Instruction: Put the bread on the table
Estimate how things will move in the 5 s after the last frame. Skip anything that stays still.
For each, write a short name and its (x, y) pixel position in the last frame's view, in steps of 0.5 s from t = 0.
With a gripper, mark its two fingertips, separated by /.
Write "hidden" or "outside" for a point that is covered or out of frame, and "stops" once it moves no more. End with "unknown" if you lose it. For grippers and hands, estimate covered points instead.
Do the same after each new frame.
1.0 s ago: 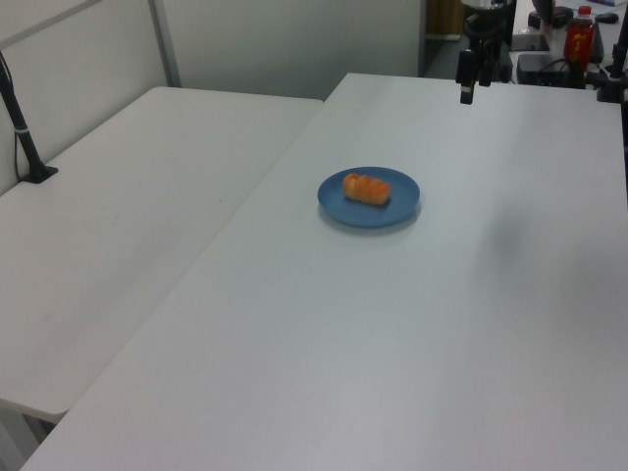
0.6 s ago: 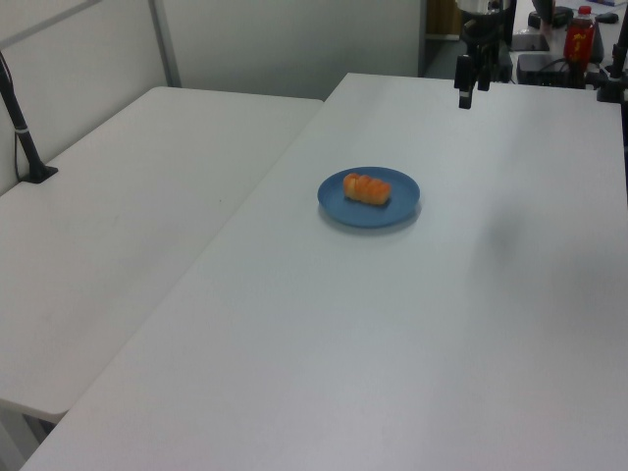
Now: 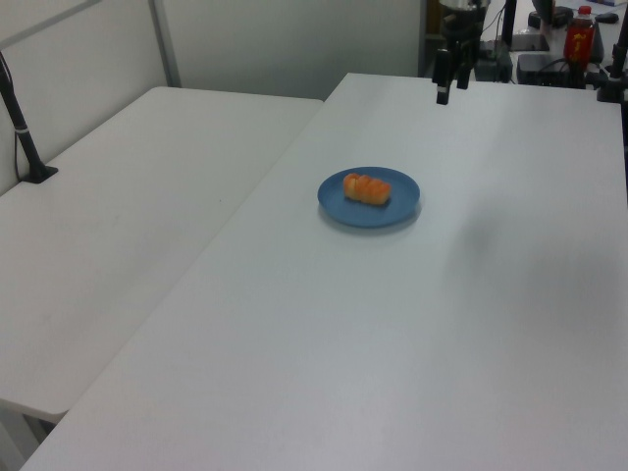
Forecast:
golden bread roll: (367, 189) (367, 189) (367, 189) (367, 189) (367, 190) (365, 190) (368, 173) (374, 135) (430, 82) (483, 75) (509, 93)
gripper: (460, 90)/(442, 104) (410, 107)/(386, 120) (386, 140)/(362, 155) (379, 168)/(357, 184) (374, 183)/(358, 196) (368, 190)/(365, 193) (364, 181)/(362, 183) (375, 136)/(373, 138) (433, 80)/(432, 82) (485, 75)/(484, 77) (513, 94)/(512, 96)

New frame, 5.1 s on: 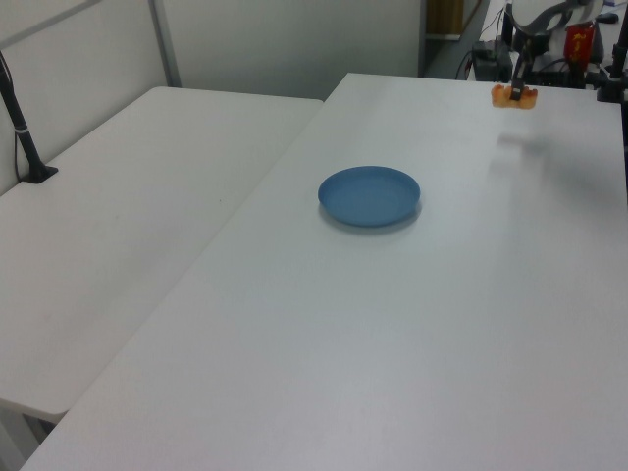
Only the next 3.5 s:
golden bread roll: (514, 97) (522, 115) (520, 127) stops
gripper: (517, 98)/(516, 100) (525, 115)/(525, 117) (521, 126)/(521, 129) (525, 116)/(522, 135) (527, 114)/(522, 133) (507, 95)/(494, 110) (471, 87)/(453, 102) (452, 112)/(436, 131)

